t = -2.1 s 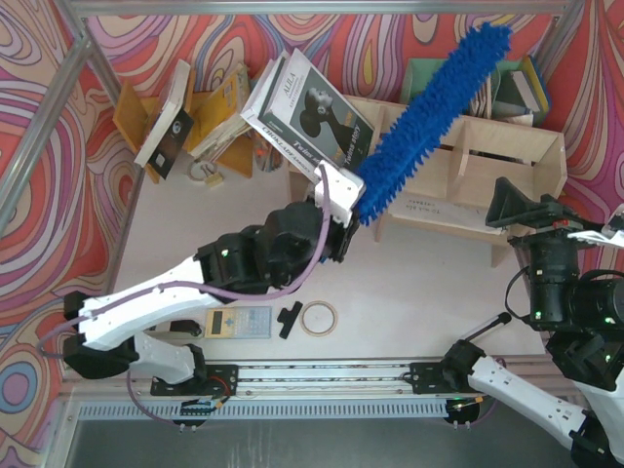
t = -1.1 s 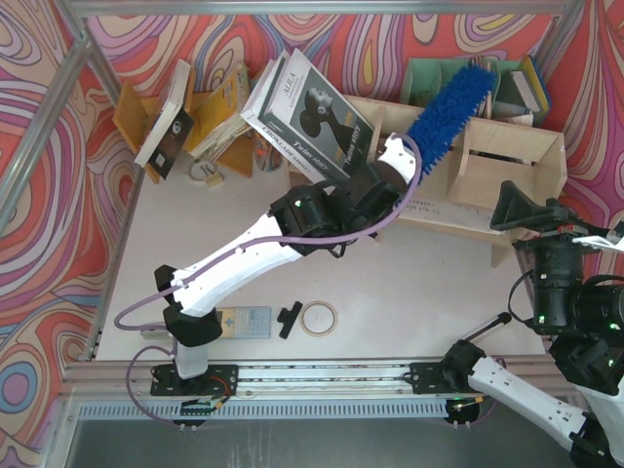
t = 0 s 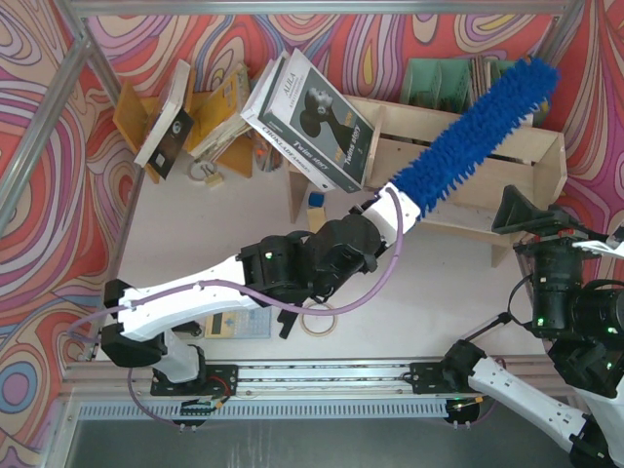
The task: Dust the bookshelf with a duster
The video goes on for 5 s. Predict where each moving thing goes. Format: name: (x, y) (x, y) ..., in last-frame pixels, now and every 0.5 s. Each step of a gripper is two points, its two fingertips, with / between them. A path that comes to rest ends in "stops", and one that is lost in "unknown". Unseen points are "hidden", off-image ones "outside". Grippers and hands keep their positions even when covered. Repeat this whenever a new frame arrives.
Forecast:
blue fluffy duster: (449, 156) (437, 151) (433, 152) (472, 181) (510, 210) (411, 146) (301, 107) (230, 116) (227, 124) (207, 132) (236, 161)
robot's left gripper: (371, 224)/(380, 233) (338, 198)/(348, 204) (372, 217)/(382, 224) (406, 240)/(414, 249) (419, 263)/(426, 273) (367, 221)/(377, 230) (248, 181)/(262, 186) (190, 199)/(203, 201) (210, 207)/(222, 210) (173, 209)/(187, 210) (213, 231)/(225, 234)
robot's right gripper: (511, 186)/(550, 202) (511, 186)/(549, 202) (509, 187)/(548, 203) (509, 189)/(547, 205) (512, 190)/(549, 206) (516, 189)/(553, 204) (513, 189)/(550, 204) (497, 185)/(536, 200) (491, 186)/(530, 200) stops

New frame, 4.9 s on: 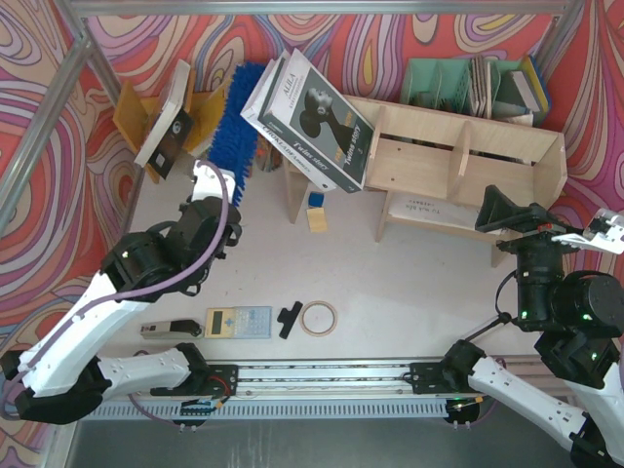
blue fluffy duster: (232, 158) (257, 177) (275, 191) (261, 183) (268, 187) (275, 206) (272, 202) (273, 200) (277, 214) (272, 205) (272, 205)
robot's left gripper: (205, 227)/(217, 230) (232, 249)/(242, 253) (246, 267)/(256, 270) (234, 242)/(245, 244) (242, 253)/(253, 255) (249, 273)/(258, 276) (251, 270)/(260, 273) (249, 265)/(259, 267) (253, 285)/(262, 287) (250, 271)/(260, 273) (248, 268)/(258, 270)

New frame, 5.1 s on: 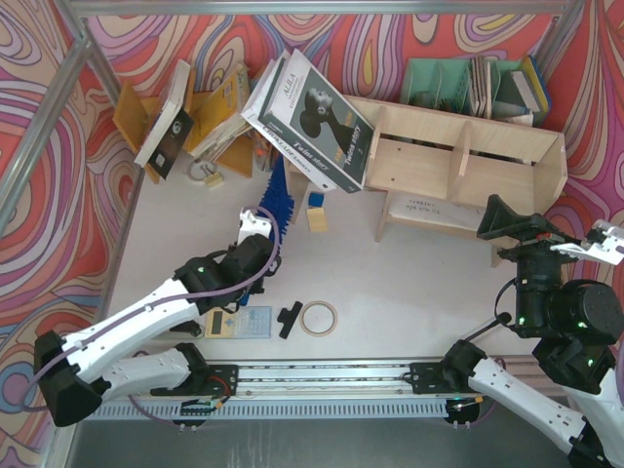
blue fluffy duster: (273, 207) (263, 214) (253, 229) (252, 237) (256, 239) (246, 232) (240, 220) (217, 200) (199, 160) (258, 136) (344, 171)
robot's left gripper: (249, 274)/(259, 276) (240, 278)/(250, 280) (234, 287)/(244, 288) (237, 297)/(246, 297) (245, 298)/(255, 298) (237, 286)/(246, 285) (229, 280)/(238, 280) (210, 269)/(220, 269) (181, 248)/(191, 248) (231, 228)/(240, 233) (282, 240)/(289, 247)
robot's right gripper: (495, 196)/(533, 211) (490, 196)/(529, 211) (489, 197)/(527, 211) (486, 197)/(525, 212) (485, 197)/(524, 212) (485, 197)/(524, 212) (482, 196)/(522, 210) (482, 196)/(521, 210) (482, 196)/(521, 210) (470, 191)/(508, 205) (485, 184)/(520, 199)

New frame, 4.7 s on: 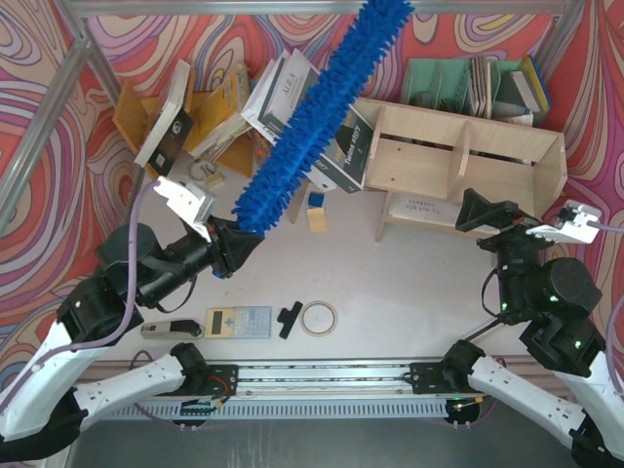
blue fluffy duster: (307, 135) (369, 200) (402, 262) (411, 297) (413, 303) stops
robot's left gripper: (256, 228)/(265, 234) (305, 267)/(312, 275) (332, 298)/(337, 306) (342, 311)/(345, 320) (344, 315)/(346, 324) (338, 302)/(343, 318) (325, 268)/(343, 300) (247, 229)/(284, 241) (190, 234)/(226, 228) (177, 243)/(210, 235) (171, 241)/(203, 232)
robot's right gripper: (471, 190)/(508, 204) (495, 180)/(529, 194) (495, 177)/(529, 192) (465, 184)/(500, 198) (451, 191)/(486, 206) (447, 195)/(485, 209) (434, 203)/(474, 211) (413, 224)/(453, 226) (408, 239)/(445, 244) (416, 243)/(451, 251) (416, 241)/(449, 248)

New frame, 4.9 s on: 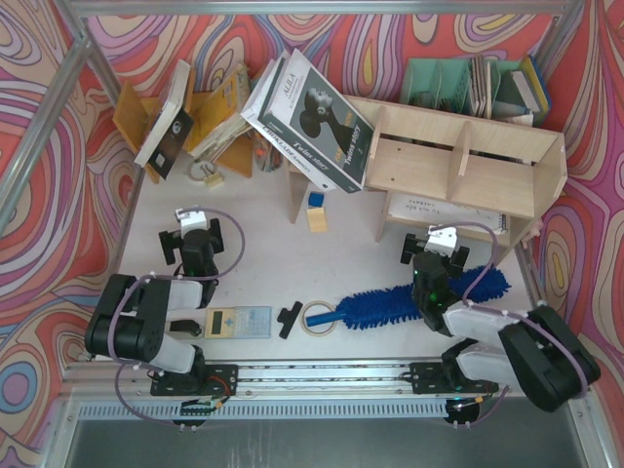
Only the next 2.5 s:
robot's right gripper: (418, 242)/(451, 250) (415, 233)/(448, 238) (407, 232)/(439, 232) stops

